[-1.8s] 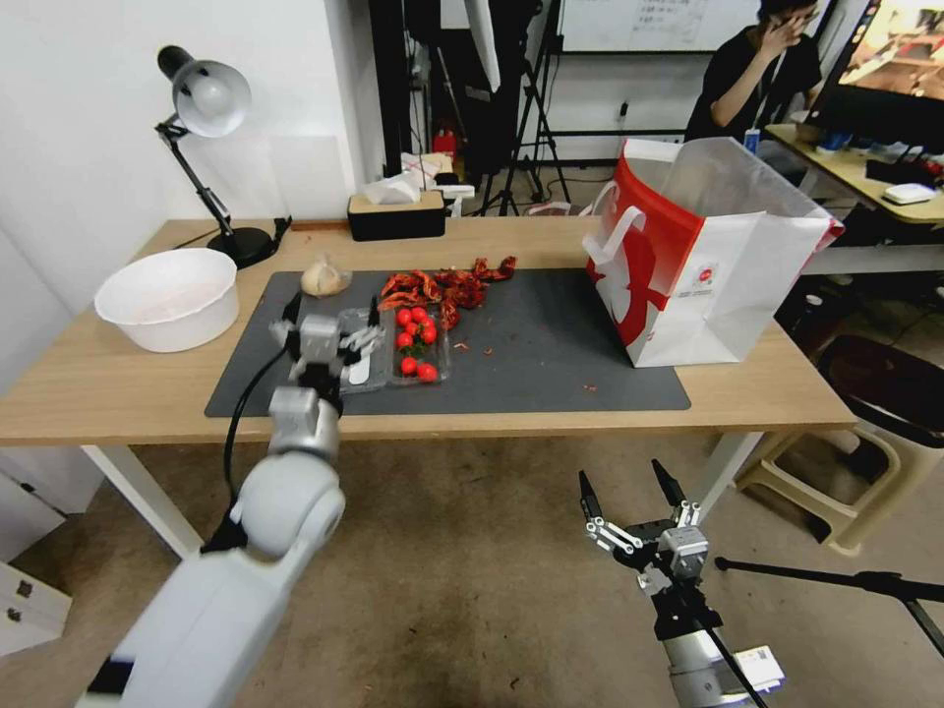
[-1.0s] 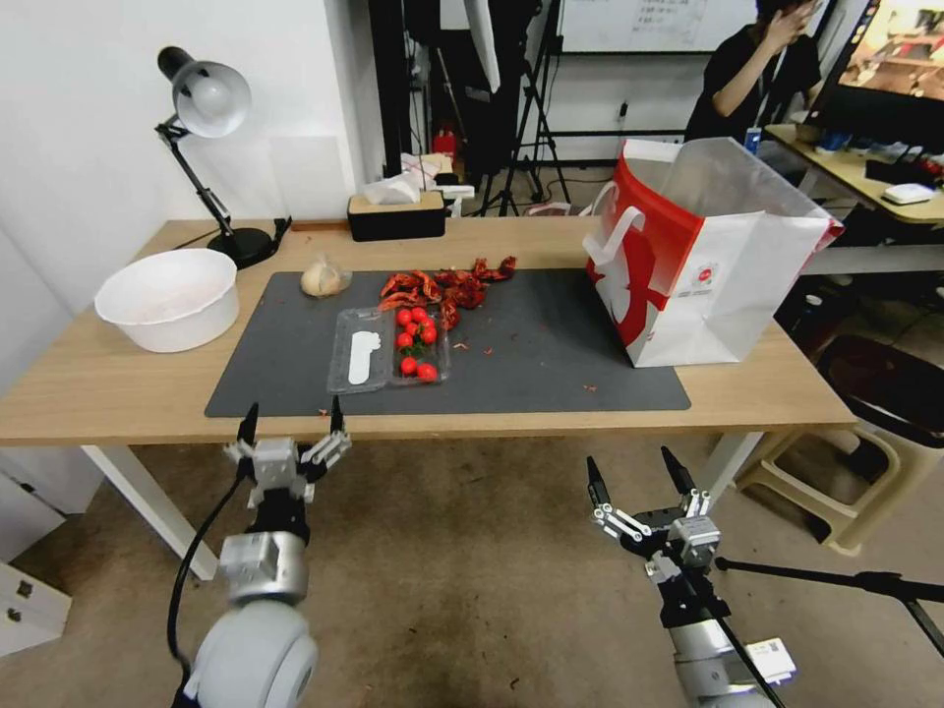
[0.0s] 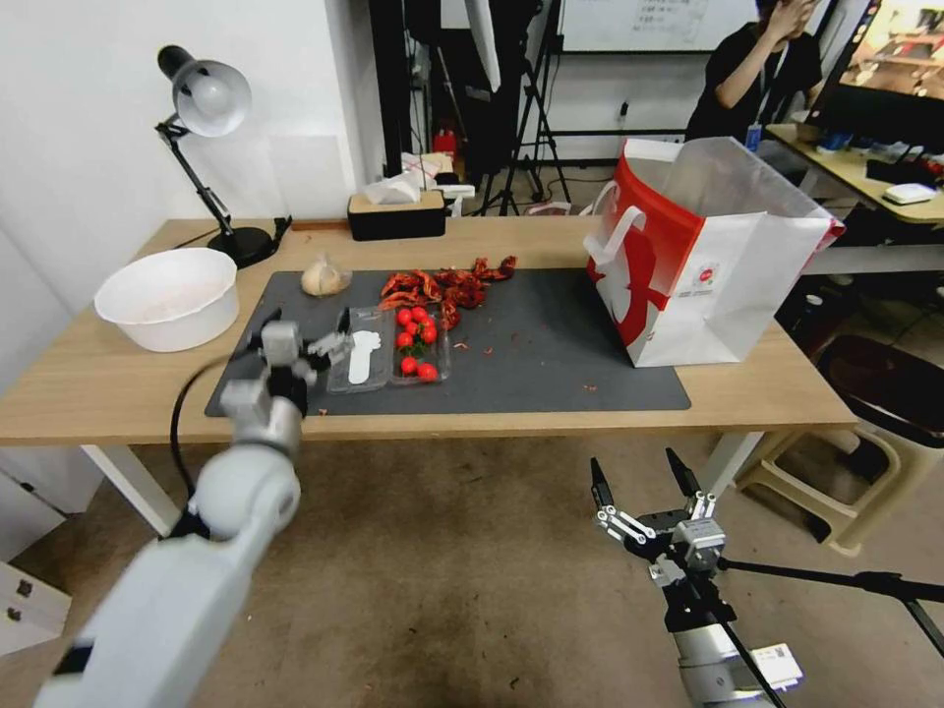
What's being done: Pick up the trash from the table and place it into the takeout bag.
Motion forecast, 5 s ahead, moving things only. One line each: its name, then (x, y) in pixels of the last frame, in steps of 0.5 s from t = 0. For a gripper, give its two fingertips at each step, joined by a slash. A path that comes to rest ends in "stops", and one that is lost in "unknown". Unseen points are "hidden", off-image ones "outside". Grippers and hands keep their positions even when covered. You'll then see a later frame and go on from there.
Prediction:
bun in clear plastic wrap: (325, 279) (325, 279) (325, 279) (325, 278) (326, 276) (326, 275) (334, 264) (389, 219) (512, 143) (615, 106) (679, 97)
robot's left gripper: (283, 305)/(347, 304) (300, 263)/(356, 264) (306, 265)/(358, 268) (304, 266)/(355, 268) (296, 265)/(346, 268) (301, 276)/(345, 276) (319, 276)/(334, 276) (398, 210)/(400, 211) (515, 145)/(516, 146) (621, 100)/(623, 101) (649, 101)/(651, 102)
robot's right gripper: (665, 451)/(593, 462) (663, 455)/(592, 465) (667, 458)/(595, 467) (669, 459)/(597, 468) (672, 460)/(601, 469) (672, 460)/(601, 469) (673, 460)/(602, 469) (673, 459)/(601, 468) (684, 463)/(610, 470) (694, 466)/(620, 471) (695, 473)/(621, 478)

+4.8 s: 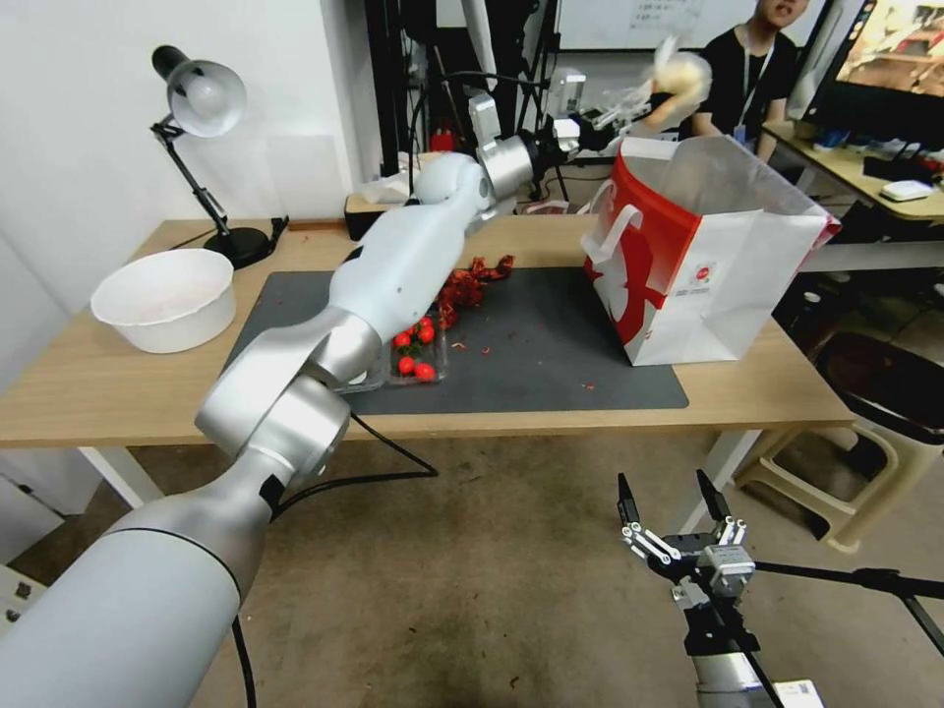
bun in clear plastic wrap: (677, 84) (683, 117) (689, 149) (693, 176) hidden hidden hidden hidden hidden hidden hidden
robot's left gripper: (673, 92)/(676, 93) (660, 127)/(662, 129) (668, 163)/(669, 165) (680, 172)/(692, 185) (681, 142)/(716, 180) (694, 147)/(741, 189) (614, 164)/(656, 202) (453, 166)/(511, 190) (322, 260)/(386, 269) (256, 335)/(328, 336) (231, 387)/(306, 379)
robot's right gripper: (694, 471)/(620, 476) (698, 474)/(623, 479) (702, 477)/(627, 481) (700, 475)/(626, 480) (696, 474)/(623, 479) (692, 475)/(618, 479) (685, 475)/(612, 480) (685, 475)/(612, 481) (679, 476)/(606, 483) (676, 470)/(603, 478) (675, 459)/(603, 468)

